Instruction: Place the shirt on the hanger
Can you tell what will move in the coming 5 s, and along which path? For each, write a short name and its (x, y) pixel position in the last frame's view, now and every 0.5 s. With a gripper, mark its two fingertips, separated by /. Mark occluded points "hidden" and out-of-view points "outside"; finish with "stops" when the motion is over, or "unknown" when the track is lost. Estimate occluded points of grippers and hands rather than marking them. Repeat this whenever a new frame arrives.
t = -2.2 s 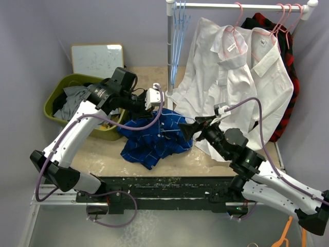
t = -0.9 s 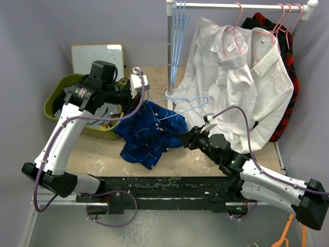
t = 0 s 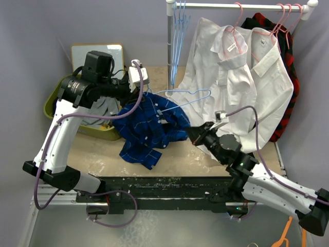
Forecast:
blue plaid shirt: (150, 127) (151, 126) (152, 126) (154, 128) (158, 128) (157, 131) (145, 132) (138, 127) (136, 126) (139, 133) (140, 138)
light blue wire hanger: (161, 100) (160, 101) (158, 101) (158, 99) (162, 100) (160, 100) (149, 98) (145, 97) (144, 100) (147, 110) (149, 117)
robot's left gripper: (146, 98)/(146, 99) (146, 94)/(146, 94) (141, 100)/(141, 101) (141, 94)/(141, 94) (142, 94)/(142, 95) (139, 94)/(139, 94) (139, 96)/(139, 97) (129, 79)/(129, 79) (136, 91)/(136, 92) (141, 107)/(141, 108) (144, 112)/(144, 112)
robot's right gripper: (185, 127)/(185, 127) (201, 110)/(201, 110) (205, 102)/(205, 102) (206, 108)/(206, 108) (211, 106)/(211, 106) (196, 104)/(196, 104) (152, 111)/(152, 111) (139, 100)/(155, 91) (174, 140)/(187, 121) (186, 127)/(199, 108) (173, 138)/(175, 121)

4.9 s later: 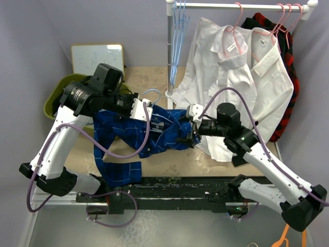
blue plaid shirt: (140, 138) (141, 137) (142, 136) (142, 136) (143, 136) (154, 137) (167, 138) (187, 116) (191, 99) (196, 85) (193, 85)
light blue wire hanger: (149, 117) (150, 116) (152, 115) (153, 115) (155, 114) (172, 115) (192, 115) (212, 84) (214, 54) (215, 35) (211, 34)
robot's left gripper: (144, 112)/(144, 112) (146, 112)/(146, 112) (149, 112)/(149, 113) (149, 111)/(149, 111) (150, 110)/(150, 110) (141, 89)/(142, 112) (117, 61)/(131, 84) (84, 48)/(111, 56) (78, 52)/(106, 58) (70, 54)/(99, 57) (68, 54)/(97, 57)
robot's right gripper: (174, 139)/(178, 121) (168, 126)/(168, 125) (164, 121)/(164, 118) (165, 124)/(165, 122) (166, 123)/(167, 123) (178, 130)/(178, 130) (192, 133)/(193, 133) (213, 96)/(213, 96) (217, 68)/(218, 68) (217, 48)/(217, 48) (214, 48)/(214, 48)

